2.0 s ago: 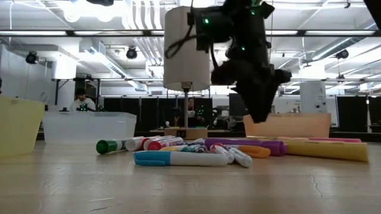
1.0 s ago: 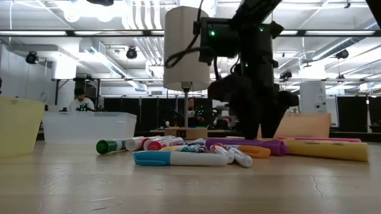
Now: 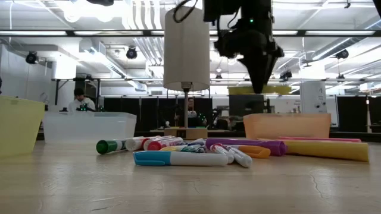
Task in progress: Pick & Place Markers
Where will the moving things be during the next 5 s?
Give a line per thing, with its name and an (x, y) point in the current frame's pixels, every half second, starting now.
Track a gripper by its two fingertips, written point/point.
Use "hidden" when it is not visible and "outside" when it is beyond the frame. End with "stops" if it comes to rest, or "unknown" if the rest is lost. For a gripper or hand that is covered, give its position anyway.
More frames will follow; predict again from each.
lemon yellow highlighter: (260, 90) (276, 99) (285, 107) hidden hidden hidden hidden hidden hidden hidden hidden
pink highlighter: (318, 142) (318, 142) (318, 142) (318, 142) (318, 142) (318, 142) (318, 142) (318, 142) (321, 143) (277, 92) (263, 71)
robot's right gripper: (260, 93)/(261, 93) (275, 97)/(276, 96) (285, 114)/(286, 113) (278, 111)/(281, 109) (250, 87)/(256, 91) (239, 47)/(244, 56) (296, 94)/(302, 100) (299, 134)/(306, 135) (308, 153)/(313, 153) (257, 99)/(259, 101) (255, 58)/(256, 58)

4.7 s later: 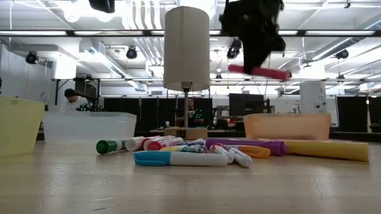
pink highlighter: (259, 72) (266, 70) (276, 100) (282, 121) hidden hidden hidden hidden hidden hidden hidden
robot's right gripper: (249, 73)/(250, 74) (257, 65)/(258, 65) (272, 105)/(272, 104) (281, 122)/(283, 120) (259, 91)/(265, 94) (243, 55)/(248, 61) (258, 63)/(261, 69) (271, 99)/(277, 103) (268, 108)/(282, 116) (276, 122)/(288, 129) (295, 149)/(305, 152)

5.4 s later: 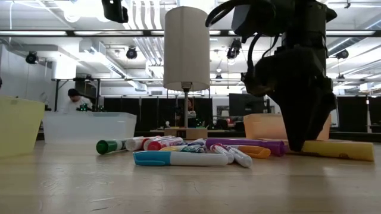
coral red highlighter: (305, 145) (305, 145) (305, 145) (303, 141) (293, 115) (282, 77) (280, 76) (281, 93) hidden hidden hidden
robot's right gripper: (294, 150)/(303, 152) (292, 136)/(299, 139) (298, 145)/(304, 146) (309, 154)/(312, 154) (288, 120)/(290, 121) (280, 73)/(282, 74) (279, 77)/(281, 78) (282, 109)/(284, 109) (286, 122)/(288, 121) (285, 121)/(288, 120) (277, 101)/(283, 103)

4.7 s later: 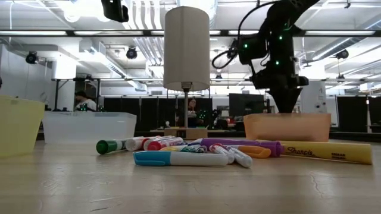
golden yellow Sharpie highlighter: (318, 151) (318, 151) (318, 151) (318, 151) (318, 151) (318, 151) (315, 125) (285, 75) (284, 88) (287, 108) (288, 114)
white marker with orange cap: (243, 151) (243, 151) (243, 151) (243, 151) (243, 151) (243, 151) (235, 151) stops
slim white marker with red print: (222, 153) (222, 153) (222, 153) (222, 153) (222, 153) (222, 153) (210, 151) stops
robot's right gripper: (283, 117)/(288, 116) (269, 86)/(275, 90) (255, 60)/(260, 68) (270, 54)/(279, 70) (299, 110)/(311, 126) (314, 154)/(321, 158) (327, 127)/(327, 129) (285, 72)/(286, 73) (289, 92)/(290, 92) (291, 113)/(291, 113) (290, 115)/(290, 114)

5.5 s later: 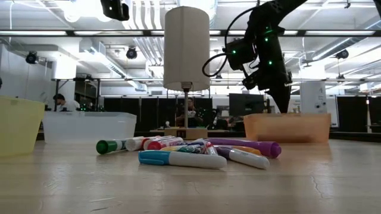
robot's right gripper: (285, 115)/(285, 114) (277, 107)/(281, 106) (237, 60)/(244, 67) (205, 31)/(214, 44) (199, 32)/(210, 46) (219, 40)/(233, 56) (240, 49)/(256, 64) (234, 37)/(251, 54) (221, 76)/(235, 86) (231, 130)/(245, 135) (223, 155)/(234, 157)

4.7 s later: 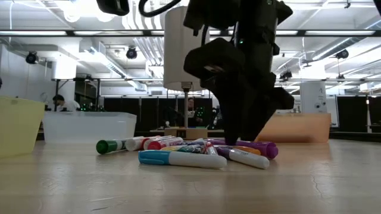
purple highlighter: (242, 147) (235, 149) (243, 121) (251, 94) (261, 75) (276, 88) (292, 101) hidden hidden hidden hidden
white marker with purple cap: (242, 157) (235, 160) (230, 161) (225, 161) (221, 162) stops
white marker with orange cap: (235, 151) (222, 152) (223, 153) stops
slim white marker with red print: (211, 151) (199, 153) stops
robot's left gripper: outside outside outside outside outside outside outside outside outside outside (141, 37)/(141, 37)
robot's right gripper: (231, 143)/(244, 147) (231, 155)/(237, 156) (254, 145)/(256, 145) (239, 87)/(241, 88) (264, 74)/(265, 74) (283, 89)/(283, 89) (296, 106)/(296, 105) (289, 107)/(290, 105) (277, 92)/(280, 90) (257, 75)/(257, 76) (214, 25)/(214, 25)

